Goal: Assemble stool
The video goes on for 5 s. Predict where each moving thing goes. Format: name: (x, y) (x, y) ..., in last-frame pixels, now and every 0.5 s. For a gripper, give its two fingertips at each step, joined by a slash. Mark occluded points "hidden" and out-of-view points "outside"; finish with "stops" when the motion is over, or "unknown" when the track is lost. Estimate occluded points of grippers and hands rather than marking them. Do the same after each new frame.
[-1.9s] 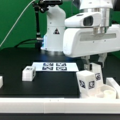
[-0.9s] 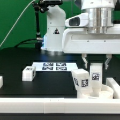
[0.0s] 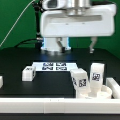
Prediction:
gripper: (66, 53)/(88, 53) (59, 55)/(81, 56) (48, 59)/(69, 59) (28, 61)/(49, 62) (19, 67)/(39, 68) (15, 72)/(34, 73) (18, 74)/(36, 74) (19, 71)/(37, 71) (19, 72)/(36, 73) (18, 73)/(36, 74) (19, 75)/(34, 76)

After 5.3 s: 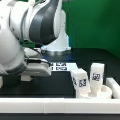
white stool leg with tags: (28, 73) (31, 66) (38, 56) (38, 56) (38, 56) (40, 55) (49, 53) (63, 49) (74, 46) (102, 50) (102, 55)
gripper: (22, 76)/(31, 76) (25, 67)/(35, 67) (32, 58)/(42, 58) (33, 58)/(44, 58) (33, 55)/(44, 55) (33, 53)/(45, 53) (33, 51)/(44, 52) (63, 42)/(75, 41) (70, 40)/(83, 39) (95, 44)/(109, 43) (95, 50)/(109, 50)

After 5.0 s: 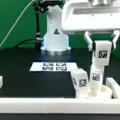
white stool leg with tags: (102, 55) (103, 63) (104, 70) (103, 75) (105, 76) (107, 76) (107, 76) (107, 78) (106, 80) (106, 81) (106, 81)
gripper: (95, 50)/(109, 50) (97, 57)/(110, 57) (98, 64)/(111, 64) (97, 69)/(110, 69) (99, 70)/(112, 70) (101, 70)/(114, 70) (102, 70)/(115, 70) (101, 73)/(114, 73) (101, 74)/(114, 74) (100, 77)/(112, 77) (100, 77)/(112, 77)

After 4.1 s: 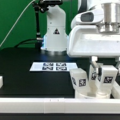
gripper: (101, 75)/(114, 75) (100, 77)/(112, 77) (100, 77)/(112, 77) (94, 77)/(118, 77) (96, 67)/outside (95, 67)/(119, 67) (92, 71)/(116, 70) (93, 72)/(117, 71) (96, 72)/(115, 72) (99, 72)/(111, 72) (99, 72)/(112, 73)

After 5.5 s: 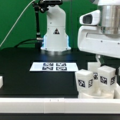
white stool leg with tags: (107, 81) (108, 80) (110, 80) (109, 80) stops
white stool leg with tags: (94, 77) (95, 77) (95, 77) (93, 78) (92, 78) stops
white stool leg with tags: (85, 84) (88, 85) (90, 85) (91, 86) stops
round white stool seat: (96, 93) (97, 94) (98, 94) stops
gripper: (105, 71)/(117, 73) (109, 71)/(118, 74) (114, 71)/(117, 75) (116, 71)/(116, 75) (115, 68)/(118, 75) (115, 64)/outside (110, 62)/outside (107, 62)/outside (105, 64)/outside (106, 65)/outside (107, 67)/outside

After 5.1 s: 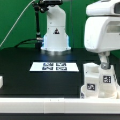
white stool leg with tags: (108, 79) (108, 79) (108, 79) (107, 79) (107, 79) (107, 79) (107, 79) (109, 79) (111, 80) (113, 81) (113, 81)
white stool leg with tags: (92, 78) (92, 78) (92, 78) (91, 78) (91, 77) (91, 77) (91, 77) (92, 77) (94, 77) stops
white stool leg with tags: (92, 87) (92, 87) (92, 87) (90, 86) (87, 85) (86, 84) (87, 85) (88, 85) (89, 85) stops
round white stool seat: (99, 94) (99, 94) (99, 94) (97, 94) (95, 93) (94, 93) (95, 93) (97, 93) (98, 93) stops
gripper: (108, 68)/outside (108, 72)/(119, 68) (107, 75)/(118, 70) (108, 74)/(115, 71) (107, 73)/(115, 72) (103, 73)/(115, 73) (101, 73)/(114, 74) (103, 72)/(114, 75) (105, 73)/(111, 76) (108, 73)/(110, 76) (111, 73)/(109, 77)

